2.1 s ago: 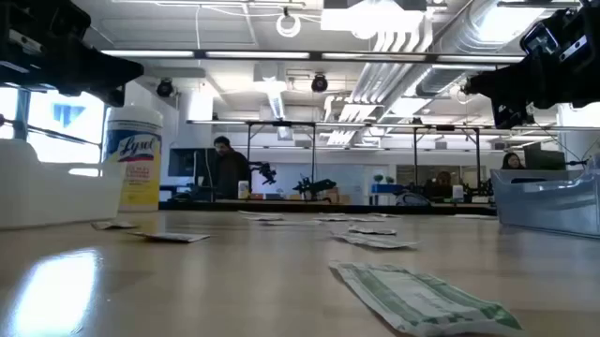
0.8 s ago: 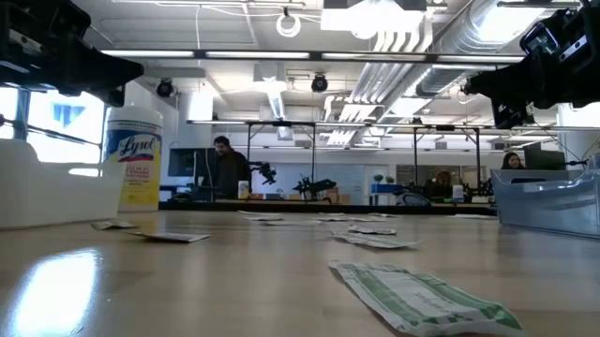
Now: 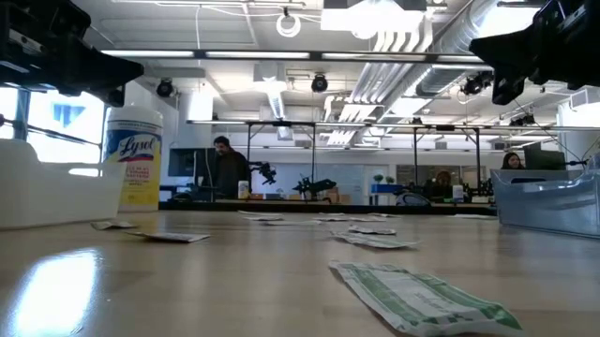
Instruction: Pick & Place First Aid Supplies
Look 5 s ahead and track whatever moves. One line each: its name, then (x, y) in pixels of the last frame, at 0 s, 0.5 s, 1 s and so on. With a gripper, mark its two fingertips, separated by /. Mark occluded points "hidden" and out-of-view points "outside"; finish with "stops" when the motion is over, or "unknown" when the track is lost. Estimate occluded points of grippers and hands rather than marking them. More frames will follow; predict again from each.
small white wipe packet: (367, 219) (367, 219) (367, 219) (367, 219) (367, 219) (367, 219) (367, 219) (370, 219) (372, 217) (382, 201) (427, 148)
robot's right gripper: (467, 48)/(467, 48) (469, 6)/(469, 6) (422, 57)/(422, 57) (367, 95)/(368, 95) (361, 139)/(365, 141) (359, 204)/(362, 203) (352, 225)/(356, 222) (359, 224)/(363, 223) (362, 224)/(363, 223) (360, 206)/(360, 206) (409, 138)/(409, 138)

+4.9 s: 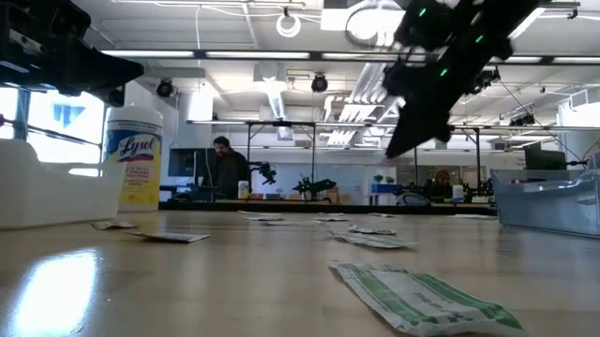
small white wipe packet: (401, 153) (530, 132) (557, 185) hidden hidden hidden hidden hidden hidden hidden hidden
small white wipe packet: (333, 219) (333, 219) (333, 219) (333, 219) (333, 219) (333, 219) (333, 219) (331, 219) (324, 219) stops
robot's right gripper: (389, 157)/(389, 157) (521, 127)/(521, 127) (550, 188)/(550, 189) (544, 211)/(544, 211) (529, 183)/(536, 184) (412, 125)/(416, 128) (330, 191)/(337, 191) (322, 223)/(327, 223) (319, 225)/(323, 224) (309, 221)/(312, 220) (313, 228)/(316, 227)

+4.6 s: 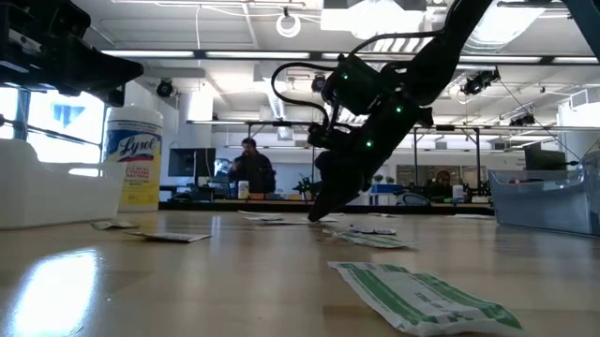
small white wipe packet: (321, 219) (321, 219) (321, 218) (329, 217) (349, 219) (352, 220) (352, 220) (352, 220) (436, 171) (521, 122) (548, 137)
long wrapped bandage: (286, 222) (285, 222) (287, 221) (300, 217) (319, 222) (313, 223) stops
robot's right gripper: (309, 221)/(312, 220) (315, 228)/(317, 227) (318, 221)/(318, 221) (324, 214)/(324, 214) (337, 221)/(340, 221) (334, 210)/(341, 209) (341, 224)/(345, 222) (343, 222)/(343, 222) (383, 153)/(383, 153) (510, 113)/(510, 113) (533, 133)/(533, 133)

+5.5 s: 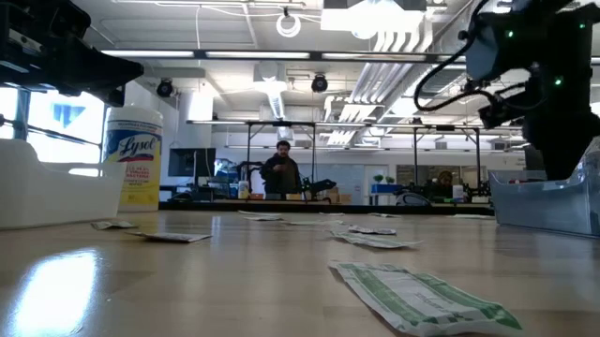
small white wipe packet: (263, 218) (263, 218) (263, 218) (263, 218) (262, 218) (261, 217) (262, 217) (260, 217) (261, 217) (307, 182) (421, 134)
robot's right gripper: (557, 192)/(557, 191) (541, 204)/(541, 202) (532, 167)/(534, 166) (372, 106)/(375, 110) (276, 190)/(281, 191) (256, 221)/(260, 220) (255, 211)/(260, 210) (253, 223)/(258, 221) (263, 226)/(265, 225) (277, 180)/(277, 180) (437, 119)/(437, 119)

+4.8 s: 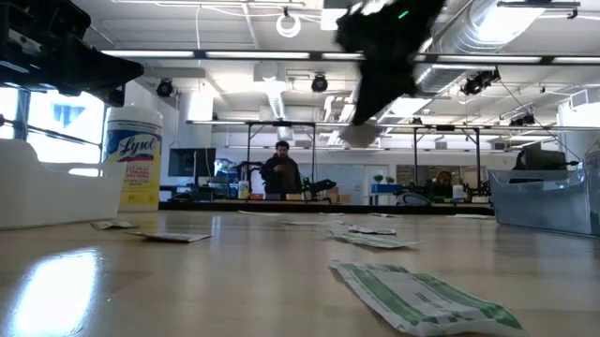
small white wipe packet: (360, 135) (512, 134) hidden hidden hidden hidden hidden hidden hidden hidden hidden
robot's right gripper: (358, 125)/(358, 125) (503, 125)/(503, 125) (577, 187)/(577, 187) (573, 204)/(573, 204) (585, 214)/(587, 213) (567, 145)/(570, 145) outside outside outside outside outside

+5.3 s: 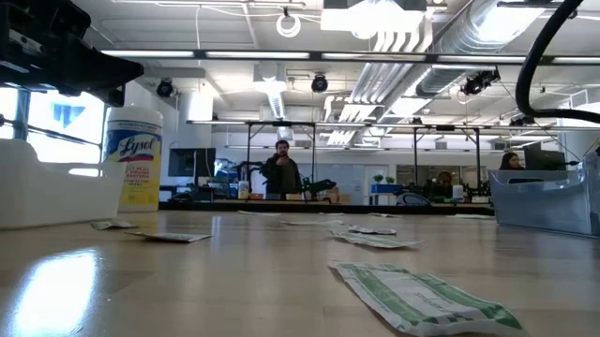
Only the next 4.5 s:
robot's right gripper: outside outside outside outside (588, 155)/(588, 155) outside outside outside (598, 193)/outside (496, 92)/(500, 95)

